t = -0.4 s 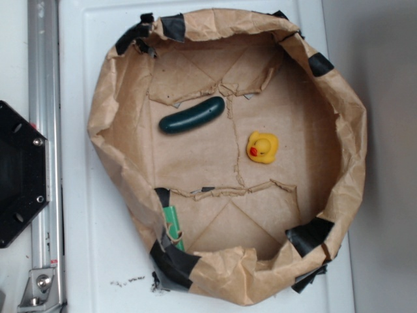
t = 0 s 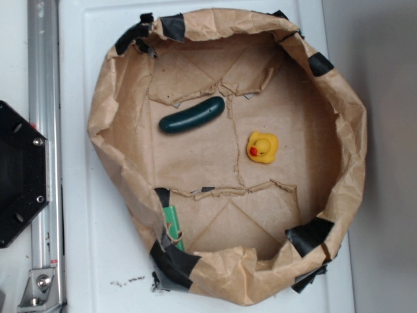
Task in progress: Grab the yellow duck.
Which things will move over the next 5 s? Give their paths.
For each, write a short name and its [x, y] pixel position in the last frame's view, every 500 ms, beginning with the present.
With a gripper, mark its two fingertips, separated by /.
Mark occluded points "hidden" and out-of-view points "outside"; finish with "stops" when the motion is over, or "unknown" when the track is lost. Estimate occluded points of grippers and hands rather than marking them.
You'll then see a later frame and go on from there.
black robot gripper: outside outside outside [263, 153]/[233, 96] [268, 154]/[241, 104] [266, 158]/[240, 107] [264, 162]/[240, 109] [265, 159]/[238, 109] [268, 155]/[239, 110] [276, 161]/[248, 116] [274, 169]/[249, 121]

